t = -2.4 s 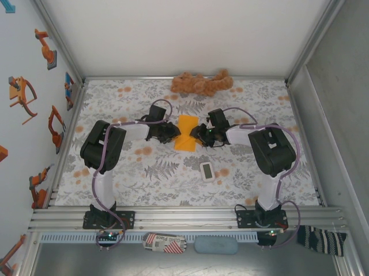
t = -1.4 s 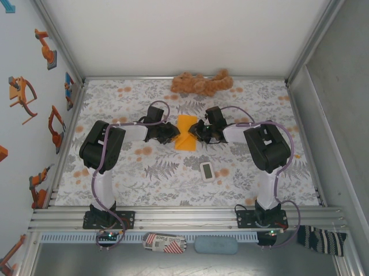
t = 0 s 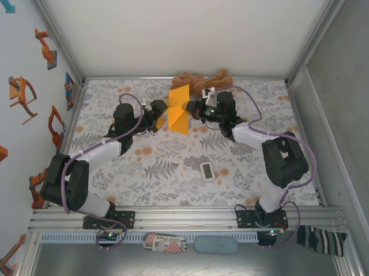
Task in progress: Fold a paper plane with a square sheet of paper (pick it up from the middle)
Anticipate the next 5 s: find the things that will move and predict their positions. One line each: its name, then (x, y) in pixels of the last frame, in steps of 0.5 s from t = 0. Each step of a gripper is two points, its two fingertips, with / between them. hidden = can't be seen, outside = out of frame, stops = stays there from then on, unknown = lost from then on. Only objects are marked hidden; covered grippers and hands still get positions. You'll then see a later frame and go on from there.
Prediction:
orange sheet of paper: (179, 110) (180, 107) (180, 106) (168, 119) (149, 127) (151, 135) (158, 137) (158, 135) (158, 135) (173, 136) (176, 136)
robot's left gripper: (165, 119)/(170, 107) (174, 116)/(176, 109) (175, 114)/(175, 112) (167, 122)/(167, 121) (138, 124)/(139, 124) (149, 131)/(151, 132) (166, 139)/(176, 138) (138, 141)/(153, 131) (131, 143)/(145, 132) (143, 147)/(156, 136) (159, 146)/(167, 140)
robot's right gripper: (182, 106)/(182, 107) (182, 103)/(182, 103) (185, 101)/(185, 102) (205, 109)/(212, 114) (218, 115)/(227, 119) (223, 114)/(232, 118) (220, 119)/(229, 123) (177, 133)/(182, 135) (161, 137)/(166, 138) (178, 138)/(182, 139) (179, 138)/(183, 139)

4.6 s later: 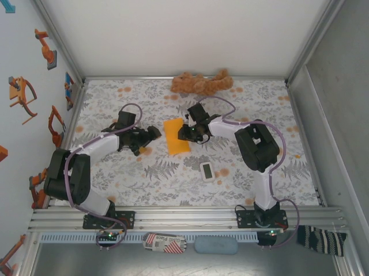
robot's left gripper: (147, 147)/(159, 137) (161, 147)/(167, 141) (165, 149)/(169, 145) (168, 150)/(172, 147) (170, 149)/(173, 146) (170, 144)/(173, 140) (170, 140)/(171, 140) (171, 138)/(171, 138) stops
robot's right gripper: (179, 138)/(184, 139) (179, 138)/(183, 139) (182, 139)/(185, 140) (182, 139)/(185, 140) (182, 140)/(185, 140) (182, 139)/(185, 140) (182, 139)/(185, 140) (183, 127)/(196, 128) (176, 143)/(188, 134) (172, 152)/(180, 141) (174, 146)/(178, 140)

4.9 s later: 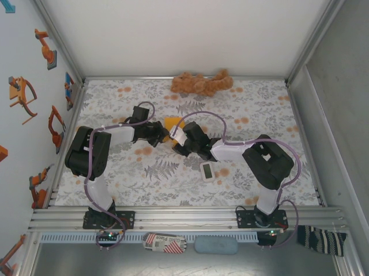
orange sheet of paper: (176, 133) (176, 133) (172, 138) (171, 142) stops
robot's left gripper: (171, 137)/(171, 137) (170, 138)/(171, 136) (158, 133)/(162, 127) (167, 133)/(170, 131) (166, 138)/(168, 137) (166, 138)/(168, 137) (167, 138)/(168, 138) (167, 138)/(168, 138) (163, 132)/(166, 130) (164, 136)/(165, 136) (163, 136)/(165, 136)
robot's right gripper: (174, 146)/(178, 140) (175, 145)/(175, 144) (173, 150)/(173, 150) (169, 152)/(169, 152) (169, 151)/(169, 151) (173, 152)/(173, 152) stops

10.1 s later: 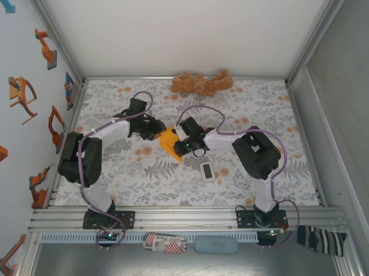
robot's left gripper: (161, 134)/(166, 131) (169, 143)/(171, 141) (171, 147)/(172, 146) (169, 148)/(171, 147) (169, 149)/(170, 148) stops
robot's right gripper: (175, 150)/(176, 150) (176, 150)/(176, 150) (175, 150)/(176, 150) (175, 150)/(175, 150) (175, 150)/(176, 150) (175, 150)/(176, 150) (182, 141)/(184, 141) (173, 155)/(173, 155) (174, 157)/(174, 156) (175, 157)/(176, 157) (176, 158)/(177, 158)

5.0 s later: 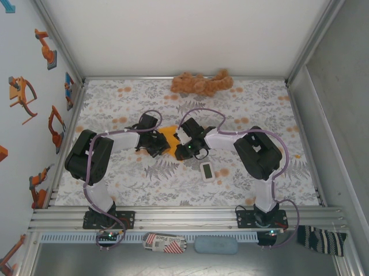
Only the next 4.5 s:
robot's left gripper: (168, 150)/(169, 150) (168, 150)/(169, 150) (168, 150)/(169, 150) (168, 150)/(169, 149) (171, 142)/(171, 142) (175, 149)/(175, 149) (174, 152)/(174, 152) (171, 151)/(171, 151) (159, 145)/(159, 145) (154, 137)/(154, 137)

